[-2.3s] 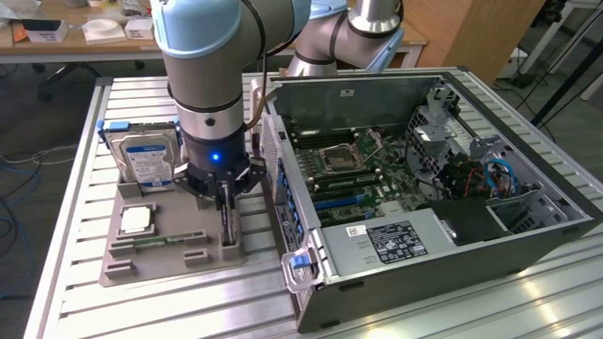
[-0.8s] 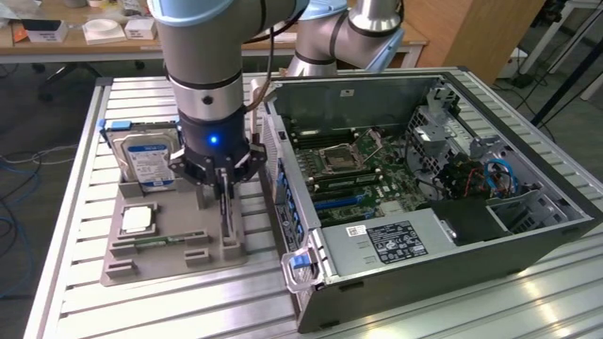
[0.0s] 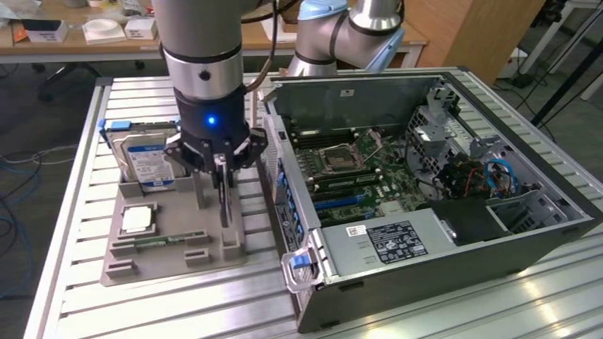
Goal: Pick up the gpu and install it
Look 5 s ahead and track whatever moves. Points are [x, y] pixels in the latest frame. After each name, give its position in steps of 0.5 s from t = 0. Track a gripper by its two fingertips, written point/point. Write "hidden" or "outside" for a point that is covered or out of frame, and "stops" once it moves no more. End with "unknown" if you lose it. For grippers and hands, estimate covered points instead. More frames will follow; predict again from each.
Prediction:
graphics card: [223, 189] [222, 181] [221, 172] [221, 162] [220, 153] [219, 141] [218, 130] [217, 123] [218, 121] [227, 120] [237, 119]
gripper: [229, 184]/[218, 185] [228, 176]/[217, 177] [228, 167]/[216, 168] [227, 157]/[215, 158] [226, 148]/[213, 149] [225, 137]/[212, 138] [224, 124]/[210, 125] [223, 114]/[209, 114] [224, 114]/[210, 114] [236, 113]/[222, 113] [248, 112]/[235, 112]

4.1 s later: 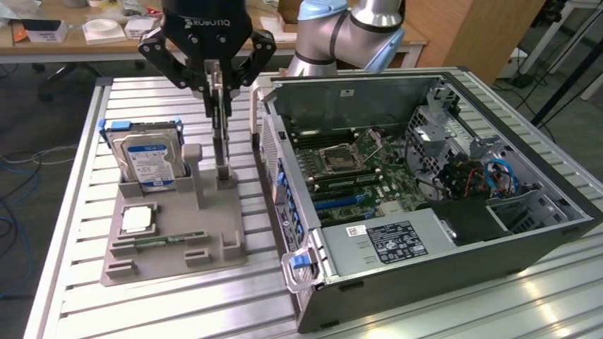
graphics card: [219, 121] [229, 120] [239, 119] [249, 118] [249, 118] [251, 118] [255, 117] [258, 117] [262, 117] [266, 117] [270, 117]
gripper: [225, 114]/[211, 114] [239, 112]/[226, 113] [249, 112]/[235, 112] [253, 111]/[240, 112] [253, 111]/[240, 112] [255, 111]/[242, 112] [259, 111]/[246, 112] [262, 111]/[249, 111] [266, 110]/[253, 111] [269, 110]/[256, 111] [274, 110]/[261, 110]

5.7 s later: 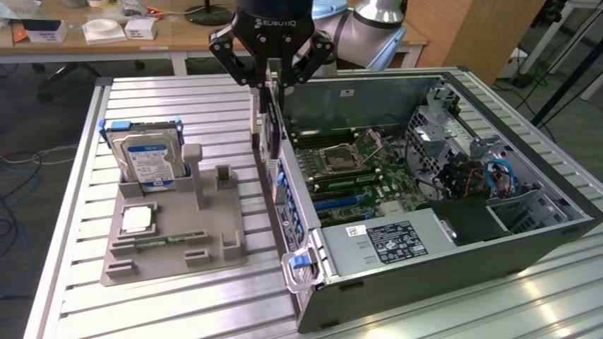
graphics card: [272, 116] [273, 116] [274, 116] [275, 116] [277, 116] [281, 115] [284, 115] [287, 115] [289, 115] [292, 115] [294, 115]
gripper: [276, 110]/[263, 110] [277, 109]/[264, 110] [278, 109]/[265, 110] [278, 109]/[265, 110] [281, 109]/[268, 110] [284, 109]/[272, 110] [287, 109]/[274, 109] [289, 109]/[276, 109] [290, 108]/[278, 109] [292, 108]/[280, 109] [296, 108]/[283, 109]

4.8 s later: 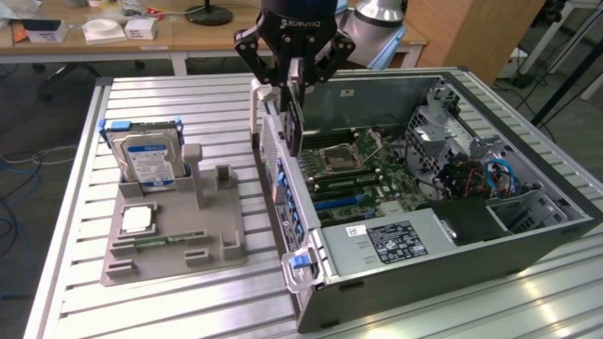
graphics card: [293, 115] [296, 114] [299, 114] [302, 114] [304, 114] [307, 114] [309, 114] [312, 114] [315, 113] [318, 113] [321, 113]
gripper: [294, 108]/[282, 109] [298, 108]/[285, 108] [301, 108]/[289, 108] [304, 107]/[292, 108] [306, 107]/[294, 108] [308, 107]/[296, 108] [311, 107]/[299, 107] [314, 107]/[302, 107] [317, 106]/[305, 107] [320, 106]/[308, 107] [323, 106]/[311, 107]

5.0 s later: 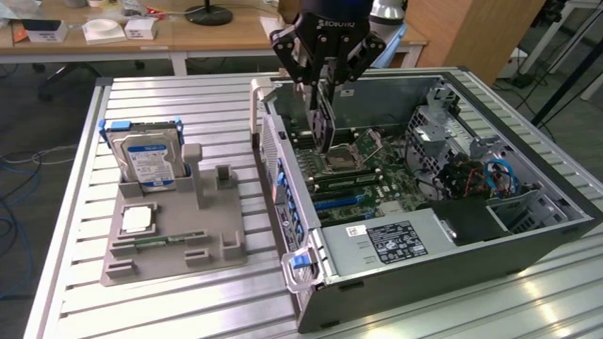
graphics card: [321, 113] [323, 113] [326, 113] [329, 113] [331, 112] [334, 112] [336, 112] [338, 112] [341, 111] stops
gripper: [323, 106]/[311, 107] [325, 106]/[313, 106] [327, 106]/[316, 106] [329, 106]/[318, 106] [331, 106]/[320, 106] [334, 105]/[322, 106] [336, 105]/[324, 106] [338, 105]/[327, 106] [341, 105]/[329, 106] stops

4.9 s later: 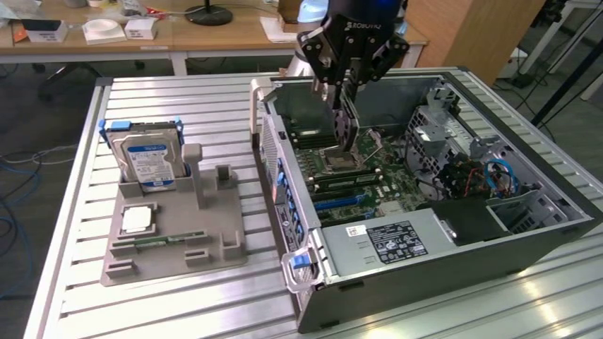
graphics card: [344, 111] [346, 111] [348, 111] [351, 111] [353, 111] [357, 110] [360, 110] [362, 110] [365, 109] [367, 109] [371, 109]
gripper: [344, 105]/[333, 106] [346, 105]/[335, 106] [348, 105]/[337, 106] [350, 105]/[339, 105] [353, 105]/[341, 105] [356, 104]/[345, 105] [359, 104]/[348, 105] [363, 104]/[352, 105] [366, 104]/[355, 104] [369, 104]/[358, 104] [372, 103]/[361, 104]

